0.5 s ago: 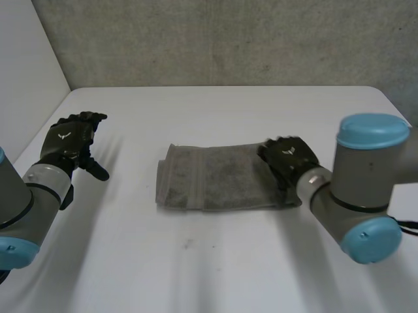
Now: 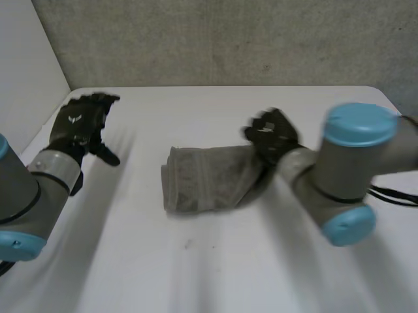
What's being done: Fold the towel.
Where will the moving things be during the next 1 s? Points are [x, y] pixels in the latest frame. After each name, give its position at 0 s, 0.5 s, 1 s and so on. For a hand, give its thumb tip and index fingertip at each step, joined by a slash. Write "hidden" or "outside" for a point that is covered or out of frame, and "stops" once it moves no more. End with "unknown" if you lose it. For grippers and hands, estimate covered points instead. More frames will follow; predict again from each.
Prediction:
gray towel: [217, 177] [199, 182] [203, 184]
left robot hand: [118, 163]/[119, 98] [148, 126]/[148, 60] [179, 201]/[184, 149]
right robot hand: [263, 171]/[245, 133] [199, 182]/[171, 128] [231, 202]/[217, 156]

